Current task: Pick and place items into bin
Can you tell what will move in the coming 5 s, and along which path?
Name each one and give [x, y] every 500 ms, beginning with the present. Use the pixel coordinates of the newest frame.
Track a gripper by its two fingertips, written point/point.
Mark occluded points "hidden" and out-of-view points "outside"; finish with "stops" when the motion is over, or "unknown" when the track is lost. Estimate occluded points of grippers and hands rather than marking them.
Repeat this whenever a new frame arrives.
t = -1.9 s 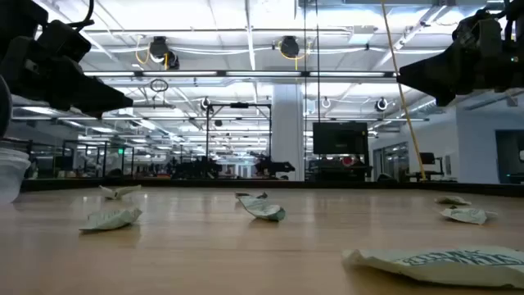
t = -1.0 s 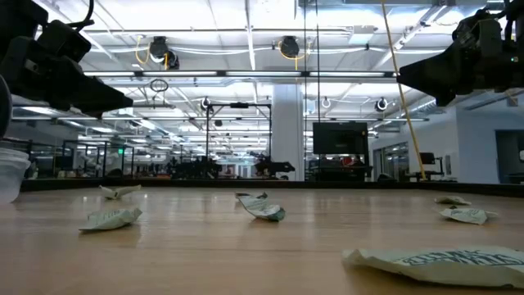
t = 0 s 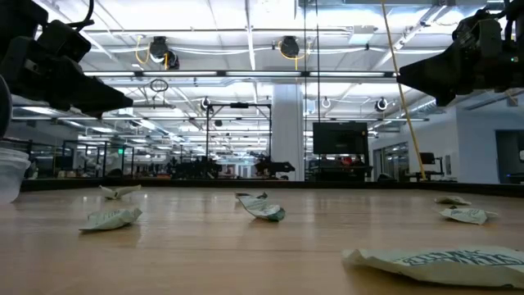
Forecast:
robot's left gripper: [131, 102]/[122, 97] [131, 102]/[122, 97] [131, 102]/[122, 97] [131, 102]/[122, 97] [139, 91]/[134, 85] [141, 77]/[137, 69] [141, 61]/[137, 51] [146, 54]/[144, 44] [195, 28]/[196, 19] [199, 31]/[202, 23] [198, 34]/[200, 27]
robot's right gripper: [407, 78]/[405, 84] [407, 79]/[405, 84] [407, 79]/[405, 84] [407, 78]/[405, 84] [407, 79]/[405, 84] [407, 79]/[405, 84] [407, 78]/[405, 84] [413, 27]/[408, 35] [365, 26]/[361, 36] [367, 12]/[359, 26] [381, 75]/[373, 82]

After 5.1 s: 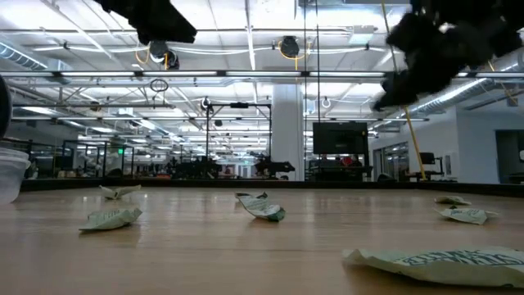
crumpled paper packet: [452, 201] [452, 201] [447, 199] [442, 191] [432, 154] [458, 107] [516, 90] hidden hidden hidden hidden
robot's left gripper: [195, 41]/[197, 34] [195, 50]/[197, 44] [195, 51]/[198, 45] [195, 51]/[198, 45] [195, 51]/[198, 45] [194, 53]/[197, 46] [194, 53]/[197, 46] [194, 53]/[197, 46] [194, 53]/[197, 46] [195, 52]/[197, 44] [169, 113]/[172, 105]
robot's right gripper: [395, 110]/[389, 113] [448, 169]/[442, 171] [450, 179]/[443, 180] [459, 193]/[455, 194] [429, 166]/[428, 166] [456, 83]/[456, 83] [521, 62]/[520, 62] outside outside outside outside

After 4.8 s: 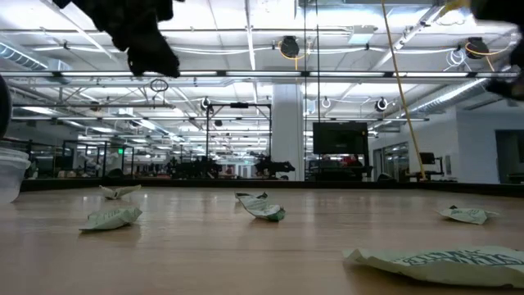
robot's left gripper: [180, 77]/[179, 67] [155, 152]/[162, 148] [138, 177]/[145, 174] [127, 198]/[133, 200] [129, 194]/[133, 196] [131, 170]/[131, 170] [29, 82]/[29, 82] outside outside outside outside
robot's right gripper: outside [415, 6]/[408, 12] [409, 49]/[403, 51] [388, 11]/[384, 12] [378, 3]/[377, 2] [373, 0]/outside outside [376, 14]/[374, 13] [376, 15]/[374, 13] [376, 6]/[374, 5] [366, 12]/[363, 12]

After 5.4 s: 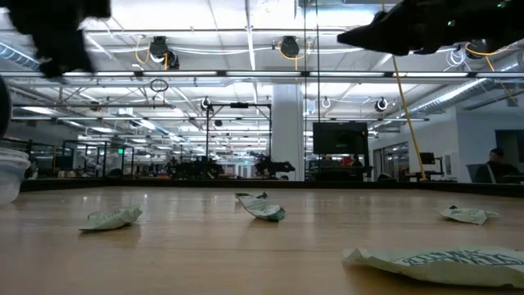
robot's left gripper: [100, 70]/[100, 69] [172, 48]/[172, 42] [233, 97]/[234, 89] [253, 155]/[252, 150] [236, 195]/[230, 200] [239, 186]/[234, 196] [247, 182]/[242, 193] [247, 186]/[239, 196] [246, 189]/[239, 198] [247, 200]/[239, 209] [242, 209]/[242, 210]
robot's right gripper: [347, 39]/[345, 39] [329, 80]/[324, 81] [320, 49]/[319, 50] [316, 54]/[317, 54] [316, 58]/[318, 57] [318, 64]/[320, 64] [320, 69]/[321, 68] stops

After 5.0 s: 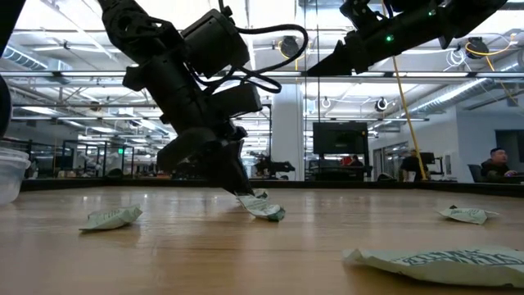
crumpled paper packet: [253, 195] [169, 152] [86, 110] [2, 67] hidden hidden hidden hidden hidden hidden hidden
robot's left gripper: [242, 209]/[242, 210] [226, 143]/[226, 143] [136, 69]/[136, 69] outside outside outside outside outside [87, 91]/[85, 83] [108, 78]/[107, 71] [109, 78]/[108, 71]
robot's right gripper: [320, 69]/[321, 68] [321, 72]/[322, 71] [322, 75]/[324, 75] [325, 82]/[327, 82] [327, 87]/[329, 87] [326, 85]/[328, 85] [326, 83]/[327, 86] [358, 98]/[351, 102] [439, 127]/[427, 136] [463, 186]/[447, 190] [450, 188]/[435, 189]

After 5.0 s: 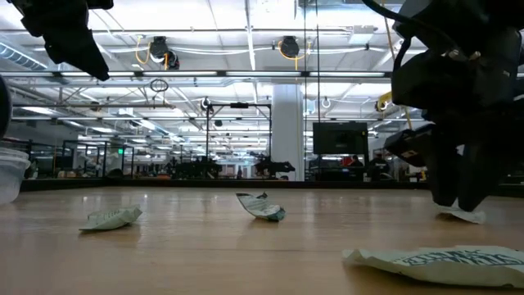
crumpled paper packet: [461, 213] [452, 213] [443, 212] [431, 213] [417, 211] hidden hidden hidden hidden hidden hidden
robot's left gripper: [109, 78]/[108, 71] [108, 78]/[108, 71] [108, 78]/[107, 71] [108, 78]/[107, 71] [108, 78]/[107, 71] [109, 78]/[107, 71] [109, 78]/[108, 71] [109, 78]/[108, 71] [109, 78]/[108, 71] [109, 78]/[108, 71] [137, 68]/[139, 58]
robot's right gripper: [450, 188]/[435, 189] [425, 169]/[413, 170] [429, 185]/[417, 185] [442, 204]/[429, 204] [423, 201]/[414, 200] [406, 181]/[406, 181] [457, 118]/[457, 118] outside outside outside [452, 13]/[439, 27]

